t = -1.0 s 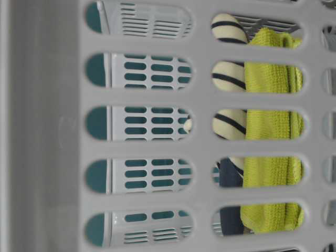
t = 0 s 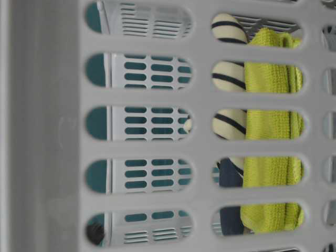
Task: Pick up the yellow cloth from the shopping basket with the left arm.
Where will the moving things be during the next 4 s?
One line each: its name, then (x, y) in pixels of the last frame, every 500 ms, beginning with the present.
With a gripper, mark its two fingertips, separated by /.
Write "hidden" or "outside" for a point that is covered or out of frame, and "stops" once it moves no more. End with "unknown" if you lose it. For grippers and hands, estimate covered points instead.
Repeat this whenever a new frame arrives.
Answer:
yellow cloth: (273, 131) (273, 131) (274, 132) (263, 132) (232, 130) (202, 129) hidden hidden hidden
black robot gripper: (104, 234)/(100, 225) (160, 164)/(151, 155) (240, 131)/(224, 124) (272, 134)/(254, 130) (241, 132)/(228, 128) (210, 130)/(202, 127) outside outside outside

